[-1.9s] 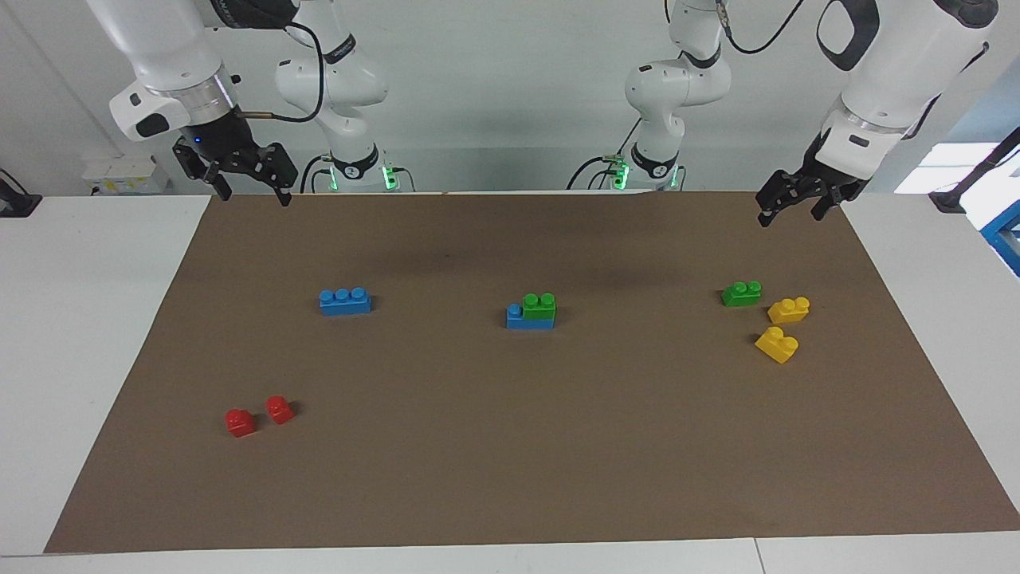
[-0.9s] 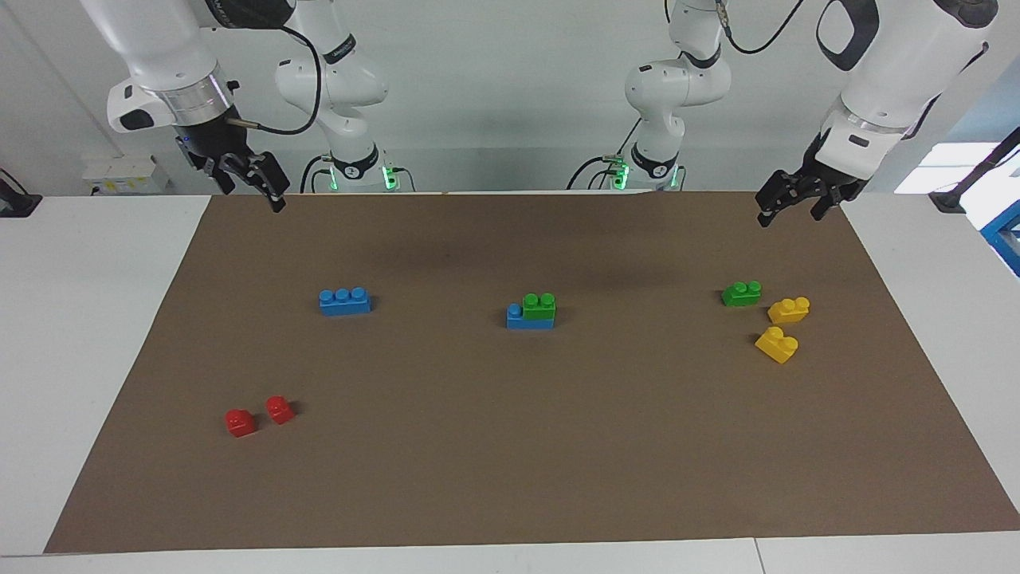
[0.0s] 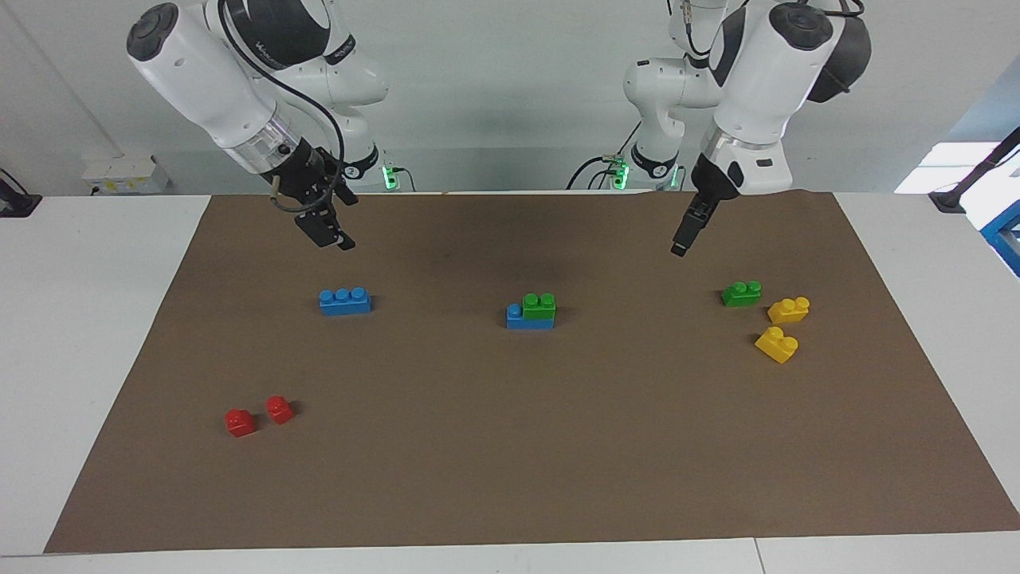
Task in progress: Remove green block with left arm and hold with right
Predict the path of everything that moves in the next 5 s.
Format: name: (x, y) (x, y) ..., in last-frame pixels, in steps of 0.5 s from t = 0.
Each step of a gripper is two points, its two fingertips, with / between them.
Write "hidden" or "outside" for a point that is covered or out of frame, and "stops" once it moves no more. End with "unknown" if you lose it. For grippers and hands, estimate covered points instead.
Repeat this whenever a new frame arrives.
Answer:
robot's left gripper: (679, 253)/(697, 222) (622, 255)/(622, 219) (583, 286)/(575, 250) (567, 308)/(556, 272) (562, 323)/(550, 288) (559, 326)/(546, 291) stops
robot's right gripper: (354, 205)/(351, 247) (385, 232)/(383, 276) (416, 256)/(414, 298) (450, 272)/(448, 314) (470, 282)/(469, 322) (484, 291)/(484, 329) (498, 298)/(497, 335) (505, 301)/(504, 337) (516, 302)/(514, 336) (516, 306)/(514, 338) (518, 314)/(517, 334)

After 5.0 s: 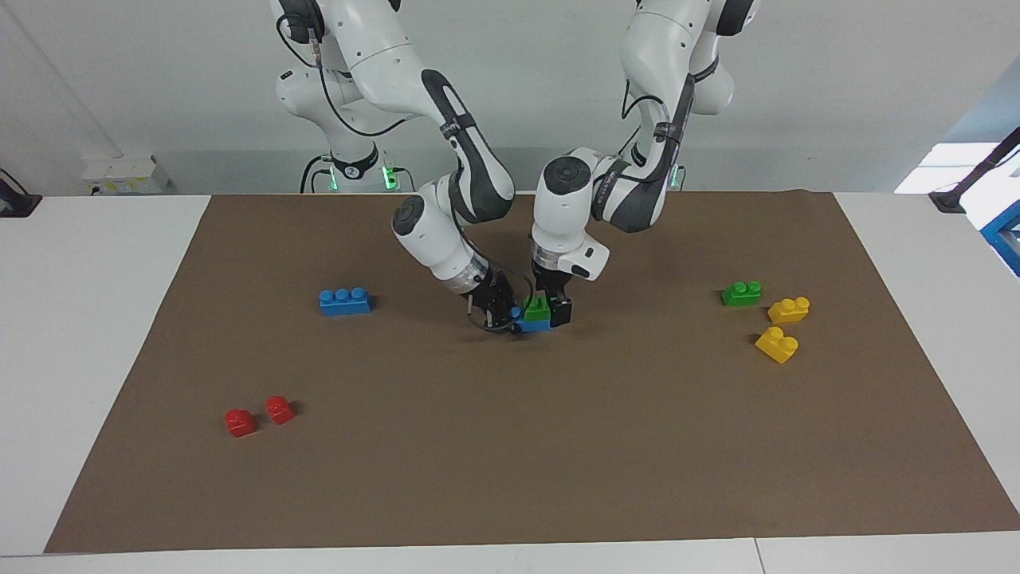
green block: (540, 308) (540, 309) (543, 309) (549, 298) (562, 293) (664, 303) (703, 315) (708, 324) (709, 331) stops
blue block: (532, 320) (532, 322) (535, 322) (537, 322) (534, 323) (499, 335) (435, 343) (395, 340) (367, 341) (358, 342) (357, 346)
robot's left gripper: (555, 325)/(541, 292) (554, 325)/(540, 292) (552, 322)/(546, 308) (559, 312)/(553, 299) (582, 298)/(577, 285) (671, 318)/(669, 304) (709, 332)/(713, 320) (712, 340)/(717, 328) (715, 348)/(719, 336) (713, 352)/(721, 332) (720, 350)/(738, 321)
robot's right gripper: (518, 316)/(517, 333) (520, 319)/(519, 331) (522, 318)/(522, 331) (527, 317)/(527, 329) (524, 321)/(524, 334) (488, 333)/(488, 347) (423, 343)/(424, 357) (385, 340)/(385, 354) (355, 341)/(354, 355) (346, 342)/(345, 356) (346, 344)/(345, 358)

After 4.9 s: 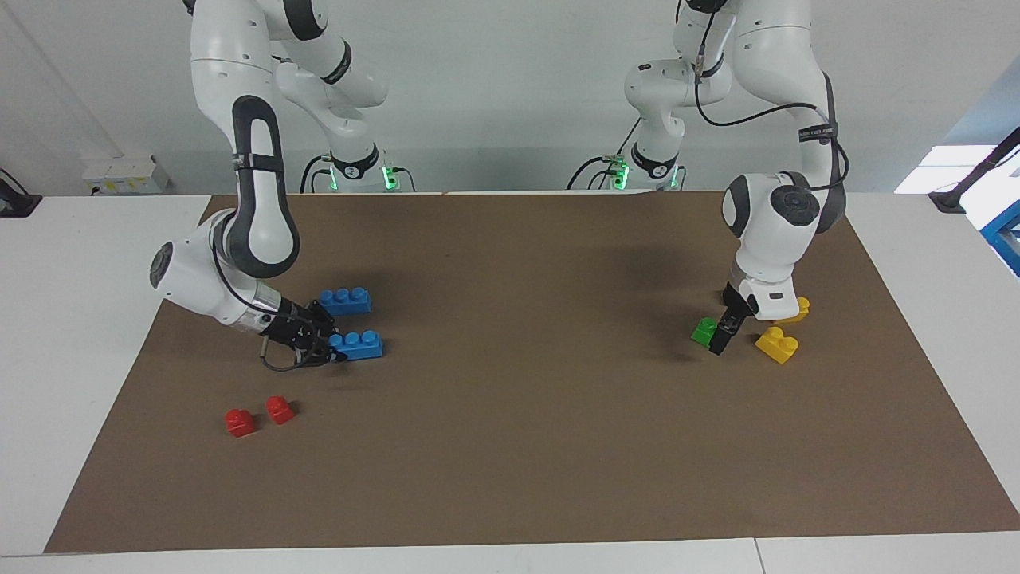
robot's left gripper: (716, 352)/(734, 324) (741, 340)/(763, 311) (774, 305)/(813, 285) (794, 230)/(845, 216) (788, 195)/(840, 189) stops
robot's right gripper: (346, 344)/(344, 358) (347, 345)/(346, 358) (347, 328)/(344, 362) (333, 293)/(334, 329) (302, 253)/(311, 284) (274, 238)/(296, 261) (240, 213)/(288, 220) (238, 202)/(291, 204) (223, 208)/(278, 212) (210, 205)/(266, 212) (204, 208)/(261, 213)

